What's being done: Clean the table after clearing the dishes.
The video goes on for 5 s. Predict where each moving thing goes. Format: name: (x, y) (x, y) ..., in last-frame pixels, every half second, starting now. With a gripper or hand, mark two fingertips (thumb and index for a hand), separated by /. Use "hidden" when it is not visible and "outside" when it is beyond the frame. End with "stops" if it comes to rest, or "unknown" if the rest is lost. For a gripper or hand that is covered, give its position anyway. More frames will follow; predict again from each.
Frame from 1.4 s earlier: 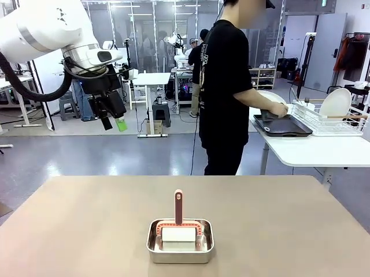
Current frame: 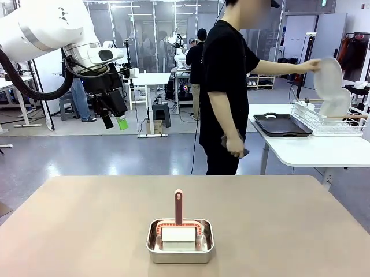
white plate: (328, 78) (328, 89) (328, 99) (328, 107) stops
dark gray cloth: (234, 146) (242, 136) (249, 126) (256, 118) (259, 115) (262, 112) stops
hand on the left: (243, 151)/(240, 158) (254, 140)/(251, 147) (264, 129)/(262, 137) (271, 120)/(269, 129) (262, 124)/(259, 132) (252, 128)/(249, 135) (236, 139)/(230, 144) (243, 135)/(236, 140) (241, 132)/(236, 139) (217, 138)/(212, 143) (162, 153)/(159, 159)
hand on the right: (320, 61)/(320, 69) (313, 67)/(314, 74) (307, 72)/(308, 79) (298, 79)/(300, 84) (284, 89)/(288, 93) (270, 99)/(275, 102) (258, 106)/(265, 106) outside outside (236, 137)/(238, 141) (221, 152)/(223, 156)
robot's left gripper: (124, 128)/(112, 127) (109, 105)/(95, 115) (31, 82)/(27, 108) outside outside outside stops

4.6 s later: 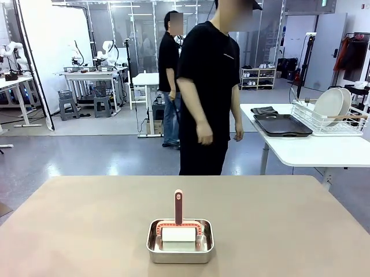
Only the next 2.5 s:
hand on the left: (212, 139)/(208, 144) (149, 157)/(147, 163) (161, 163)/(160, 168) (160, 171)/(158, 176) (147, 173)/(144, 178) (134, 173)/(130, 179)
hand on the right: (236, 137)/(238, 141) (217, 155)/(219, 159) (212, 164)/(213, 170) (219, 172)/(222, 178) (212, 174)/(214, 179) (202, 174)/(205, 179)

